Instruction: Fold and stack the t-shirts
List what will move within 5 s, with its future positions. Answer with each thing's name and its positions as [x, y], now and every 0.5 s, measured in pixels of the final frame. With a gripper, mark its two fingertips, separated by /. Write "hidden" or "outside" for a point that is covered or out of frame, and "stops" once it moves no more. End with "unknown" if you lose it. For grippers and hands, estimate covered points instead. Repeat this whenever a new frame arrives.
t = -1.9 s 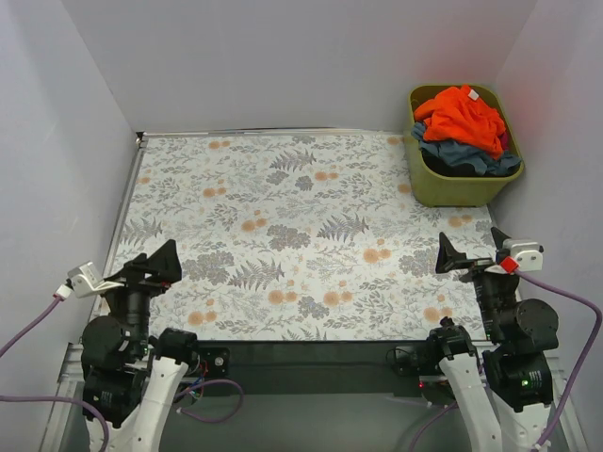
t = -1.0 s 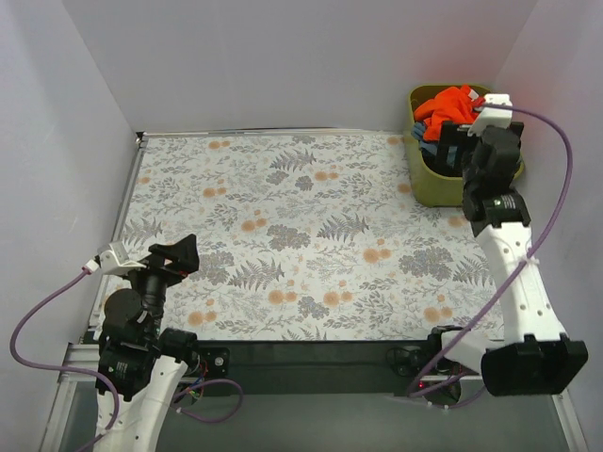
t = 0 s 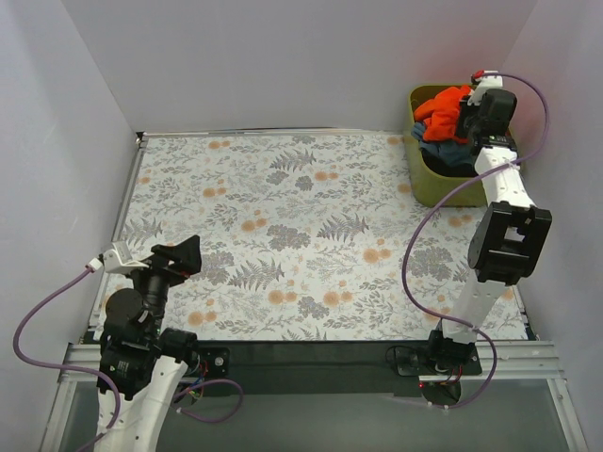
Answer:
orange t-shirt: [461, 118] [436, 118] [334, 138] [250, 203] [276, 227] [292, 241] [292, 241] [292, 241] [292, 241] [292, 241] [285, 229]
robot's left gripper: [170, 246]/[196, 233] [172, 245]/[197, 234] [173, 245]/[198, 234] [180, 242]/[207, 232] [215, 252]/[243, 238] [227, 266]/[256, 251] [231, 268]/[256, 256] [228, 258]/[252, 248] [237, 249]/[241, 248] [233, 237]/[236, 235] [220, 210]/[224, 209]
robot's right gripper: [457, 121]/[462, 121] [439, 89]/[439, 89] [319, 62]/[320, 61] [323, 167]/[323, 167] [368, 206]/[383, 202] [362, 241]/[384, 235] [366, 249]/[385, 245] [368, 250]/[384, 246] [372, 253]/[387, 250] [374, 255]/[388, 252] [387, 253]/[387, 253]

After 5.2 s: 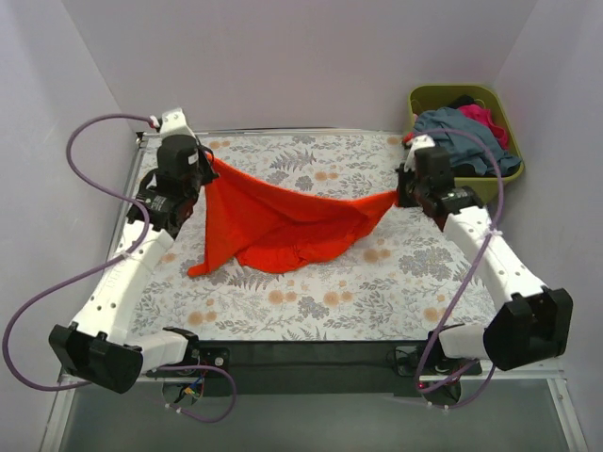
orange t-shirt: [281, 220] [299, 176] [292, 211] [309, 242] [301, 239] [294, 236] [293, 235] [293, 235] [289, 223] [286, 219] [283, 217]
robot's left gripper: [203, 162]/[207, 161] [149, 120]/[154, 119] [131, 126]/[136, 125] [193, 175]/[197, 174] [198, 195]/[201, 194] [186, 175]/[198, 167] [190, 204]/[213, 185] [214, 269]/[231, 252] [212, 241]/[226, 227] [205, 245]/[228, 226] [273, 289]/[297, 278]
robot's right gripper: [399, 195]/[399, 194] [457, 127]/[458, 127] [486, 123]/[487, 123] [394, 146]/[394, 146] [367, 166]/[367, 166] [355, 129]/[368, 125] [367, 191]/[387, 188] [388, 260]/[402, 262] [386, 267]/[394, 268] [371, 244]/[385, 245] [359, 272]/[376, 275]

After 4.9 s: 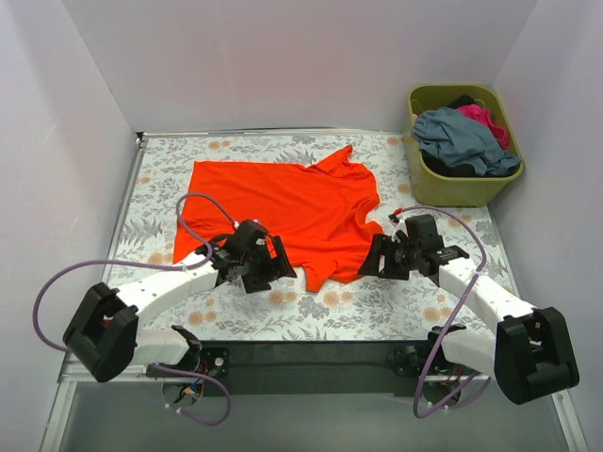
orange t-shirt: [283, 217] [283, 217] [283, 216] [283, 216] [283, 216] [284, 219] [286, 221] [286, 223] [288, 228] stops
robot's left gripper: [271, 287]/[296, 275] [297, 296]/[316, 290] [308, 291]/[312, 291] [313, 275]/[316, 274] [313, 267]/[316, 266] [306, 279]/[310, 279] [303, 293]/[307, 292] [298, 300]/[301, 300] [282, 303]/[302, 300] [231, 254]/[246, 246] [209, 267]/[215, 263]
robot's right gripper: [360, 271]/[377, 274] [355, 277]/[370, 280] [349, 280]/[361, 283] [344, 276]/[351, 279] [351, 276]/[351, 276] [371, 261]/[372, 261] [357, 259]/[365, 257] [341, 303]/[348, 300] [348, 316]/[356, 312] [365, 252]/[375, 252] [363, 254]/[374, 255]

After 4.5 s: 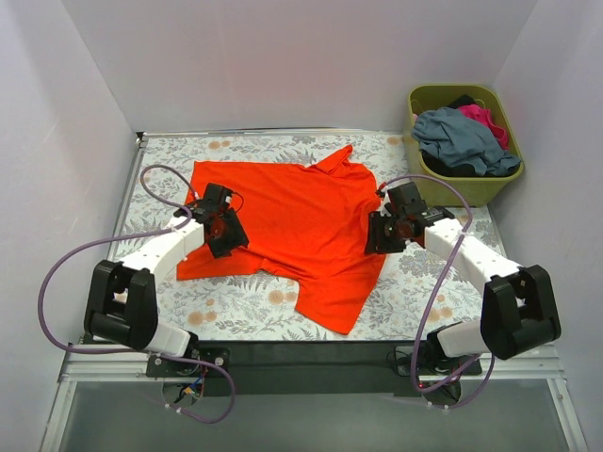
orange t-shirt: [287, 231] [286, 232] [285, 233] [285, 233] [285, 233] [290, 243] [293, 250] [292, 251] [290, 255] [290, 258] [290, 261]
robot's left gripper: [231, 254]/[246, 246] [209, 267]/[215, 263] [196, 273]/[202, 268] [187, 267]/[205, 254] [205, 264]/[223, 251] [210, 286]/[224, 272] [216, 249]/[234, 233] [220, 245]/[234, 232] [206, 278]/[217, 262] [210, 251]/[230, 233] [258, 251]/[282, 242]
robot's right gripper: [365, 252]/[375, 252] [363, 254]/[374, 255] [368, 255]/[378, 256] [352, 247]/[363, 247] [361, 263]/[371, 263] [374, 288]/[388, 290] [356, 230]/[367, 229] [334, 248]/[345, 247] [334, 277]/[345, 275] [342, 212]/[352, 211] [329, 196]/[341, 198]

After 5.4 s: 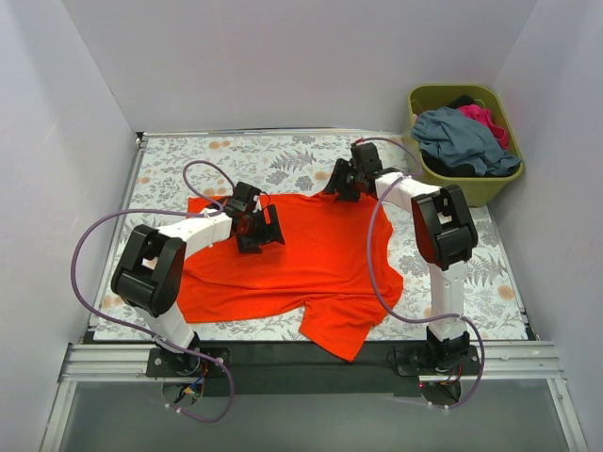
orange t-shirt: [290, 262] [291, 261] [291, 261] [291, 261] [290, 262] [289, 264] [289, 264] [289, 264] [290, 260] [291, 255] [292, 249]
robot's left gripper: [261, 252]/[285, 244] [264, 252]/[287, 244] [265, 252]/[288, 244] [227, 249]/[248, 234] [218, 249]/[238, 233] [207, 252]/[228, 236] [181, 221]/[199, 207] [178, 211]/[196, 199] [184, 207]/[192, 202] [188, 203]/[191, 202] [194, 181]/[196, 179]
robot's right gripper: [324, 193]/[336, 197] [314, 181]/[325, 186] [298, 160]/[311, 163] [355, 184]/[369, 185] [374, 232]/[381, 233] [385, 228]/[393, 230] [374, 199]/[382, 199] [368, 203]/[375, 202] [363, 204]/[371, 203] [367, 203]/[368, 202] [378, 175]/[379, 175]

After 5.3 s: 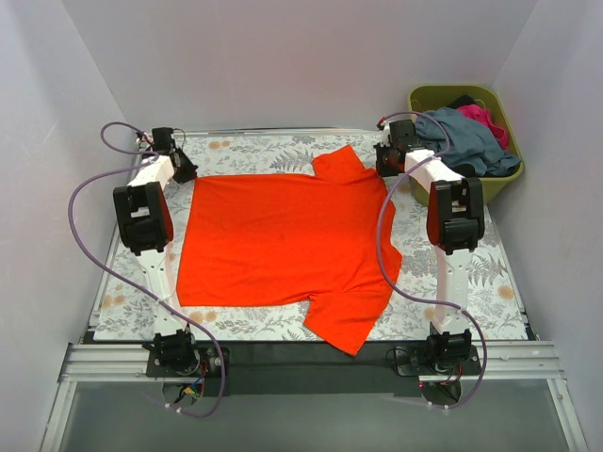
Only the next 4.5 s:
orange t-shirt: [293, 243] [294, 243] [293, 249] [293, 250] [292, 251] [294, 257] stops
robot's left gripper: [195, 179]/[198, 177] [196, 189]/[198, 187] [191, 201]/[193, 199] [187, 190]/[190, 188] [184, 186]/[186, 184] [184, 214]/[187, 212] [186, 223]/[189, 221] [178, 237]/[197, 218] [235, 196]/[260, 182] [292, 195]/[313, 189]
robot's right gripper: [378, 175]/[379, 175] [381, 170]/[382, 170] [384, 189]/[384, 189] [386, 181]/[387, 181] [388, 193]/[389, 193] [388, 211]/[388, 211] [386, 217]/[387, 217] [375, 214]/[384, 213] [361, 186]/[369, 185] [359, 182]/[367, 181]

